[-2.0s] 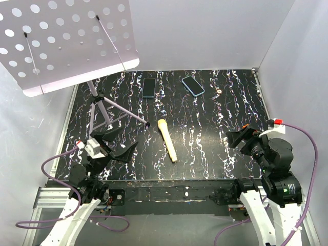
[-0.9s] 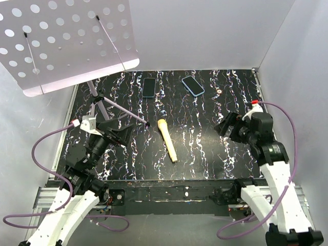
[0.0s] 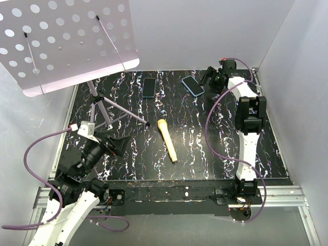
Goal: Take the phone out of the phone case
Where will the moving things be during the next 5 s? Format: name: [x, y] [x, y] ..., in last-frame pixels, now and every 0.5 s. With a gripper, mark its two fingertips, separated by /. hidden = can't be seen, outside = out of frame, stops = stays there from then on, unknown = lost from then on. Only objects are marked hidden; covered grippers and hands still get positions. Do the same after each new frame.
black smartphone: [193, 86] [192, 86] [191, 86] [191, 86] [191, 86] [191, 86] [189, 86] [191, 102] [194, 125] [194, 134] [195, 134]
light blue phone case: [193, 86] [192, 86] [191, 86] [191, 86] [191, 86] [191, 86] [189, 86] [191, 103] [194, 125] [194, 134] [195, 134]
robot's left gripper: [115, 130]/[130, 135] [121, 129]/[136, 134] [159, 136]/[170, 139] [187, 115]/[196, 112] [182, 96]/[188, 90] [185, 92]/[188, 88] [184, 93]/[184, 92] [183, 105]/[184, 105] [183, 139]/[196, 136] [183, 133]/[198, 138] [186, 133]/[201, 140]
robot's right gripper: [199, 84]/[209, 90] [197, 83]/[204, 89] [196, 95]/[198, 97] [206, 97]/[209, 101] [204, 88]/[206, 92] [199, 85]/[202, 90] [196, 89]/[196, 89] [195, 106]/[195, 106] [198, 138]/[202, 142] [213, 131]/[222, 135] [219, 137]/[229, 142]

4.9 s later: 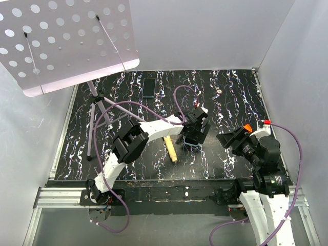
black smartphone: [195, 134] [196, 134] [191, 137] [181, 143] [178, 143] [173, 147] [172, 149] [174, 137] [181, 132] [183, 130] [184, 130]
light blue phone case: [195, 134] [196, 134] [191, 137] [181, 143] [178, 143] [173, 147] [172, 149] [174, 137] [181, 132] [183, 130] [184, 130]
cream yellow microphone: [167, 140] [167, 140] [167, 140] [159, 141] stops
robot's left gripper: [186, 134]/[201, 141] [190, 128]/[203, 133] [187, 131]/[197, 137] [180, 132]/[190, 140] [179, 135]/[181, 149] [174, 142]/[173, 157] [174, 141]/[173, 156] [157, 114]/[173, 125] [158, 124]/[168, 122] [166, 122]/[170, 119] [173, 123]/[176, 121]
robot's right gripper: [218, 135]/[229, 140] [224, 139]/[234, 145] [229, 140]/[239, 147] [222, 142]/[231, 150] [206, 137]/[217, 142] [187, 143]/[193, 144] [177, 144]/[177, 145] [182, 135]/[183, 136] [190, 133]/[190, 134] [192, 134]/[192, 134] [194, 133]/[194, 133]

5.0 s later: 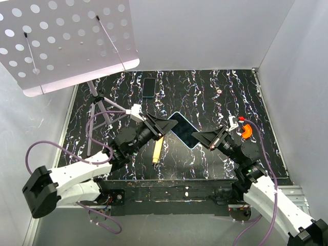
black smartphone: [184, 130] [184, 132] [181, 143] [181, 147] [185, 139] [186, 132] [185, 132] [185, 132] [185, 133] [186, 133] [188, 135]
light blue phone case: [184, 130] [184, 132] [181, 143] [181, 147] [185, 139] [186, 132] [185, 132] [185, 132] [185, 133] [186, 133] [188, 135]
robot's left gripper: [174, 124]/[177, 121] [177, 122]/[177, 122] [182, 135]/[182, 135] [182, 138]/[182, 138] [178, 132]/[178, 135] [178, 139]/[178, 139] [178, 140]/[178, 140] [178, 139]/[178, 139] [168, 142]/[169, 144] [169, 144]/[170, 145] [171, 145]/[171, 146]
robot's right gripper: [193, 133]/[193, 133] [191, 138]/[194, 138] [186, 150]/[189, 147] [183, 147]/[183, 146] [188, 138]/[189, 138] [189, 130]/[189, 130] [189, 124]/[189, 126] [187, 124]/[187, 124] [188, 124]/[188, 125] stops

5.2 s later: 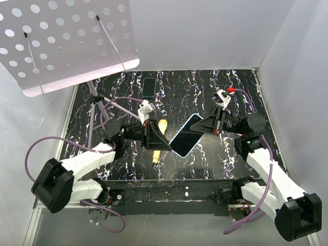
black smartphone: [189, 135] [191, 133] [193, 133] [194, 130] [194, 127] [190, 129] [189, 130] [192, 133] [197, 137] [195, 140] [195, 140]
light blue phone case: [189, 135] [191, 133] [193, 133] [194, 130] [194, 127] [190, 129] [189, 130] [192, 133] [197, 137] [195, 140] [195, 140]
robot's left gripper: [172, 148]/[172, 148] [175, 146]/[174, 147] [178, 148]/[177, 148] [184, 142]/[183, 142] [190, 140]/[190, 140] [184, 140]/[184, 140] [181, 135]/[181, 136] [164, 140]/[172, 148] [164, 148]/[168, 155] [175, 150]/[176, 151] [178, 151]/[178, 151]
robot's right gripper: [191, 127]/[190, 127] [193, 125]/[192, 125] [194, 124]/[193, 125] [196, 115]/[196, 115] [191, 111]/[191, 111] [188, 115]/[187, 115] [189, 114]/[188, 115] [190, 121]/[190, 122] [194, 122]/[195, 123] [191, 125]/[191, 125] [189, 124]/[190, 125]

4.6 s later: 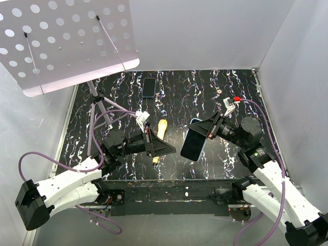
black smartphone: [195, 140] [194, 139] [195, 140] [194, 141] [193, 141] [184, 129] [178, 120] [174, 116] [171, 116] [174, 117] [176, 118]
light blue phone case: [195, 140] [194, 139] [195, 140] [194, 141] [193, 141] [184, 129] [178, 120] [174, 116] [171, 116] [174, 117] [176, 118]
robot's left gripper: [175, 149]/[176, 150] [179, 152]/[179, 152] [181, 154]/[182, 154] [187, 156]/[187, 156] [187, 157]/[187, 157] [180, 142]/[180, 142] [174, 134]/[174, 134] [174, 131]/[174, 131] [170, 131]/[170, 131] [174, 131]/[174, 131] [175, 133]/[175, 133]
robot's right gripper: [190, 125]/[191, 125] [189, 124]/[190, 124] [189, 126]/[189, 126] [187, 127]/[188, 127] [185, 128]/[185, 129] [188, 130]/[192, 130] [189, 132]/[190, 132] [182, 134]/[183, 134] [182, 135]/[183, 135] [180, 134]/[180, 134] [180, 134]/[180, 134]

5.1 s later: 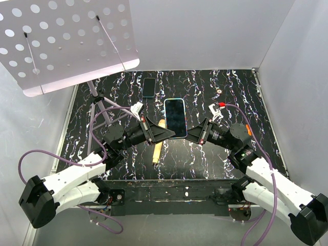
black smartphone: [176, 118] [181, 121] [191, 120] [198, 125] [202, 141] [200, 147] stops
light blue phone case: [176, 118] [208, 117] [242, 109] [255, 119] [252, 126] [244, 130] [242, 130] [237, 132] [230, 132] [231, 114] [232, 109]
robot's left gripper: [175, 133]/[175, 133] [174, 139]/[174, 139] [180, 128]/[181, 129] [190, 122]/[190, 122] [193, 140]/[193, 141] [192, 145]/[192, 145] [192, 144]/[192, 144] [190, 138]/[193, 141] [185, 122]/[191, 128] [164, 170]/[167, 179] [160, 171]/[161, 182]
robot's right gripper: [179, 134]/[179, 134] [196, 129]/[198, 130] [240, 122]/[242, 123] [254, 133]/[257, 134] [250, 141]/[252, 142] [243, 144]/[246, 145] [241, 145]/[244, 145] [237, 146]/[240, 147] [230, 148]/[232, 149] [233, 116]/[235, 117] [235, 108]/[246, 114]

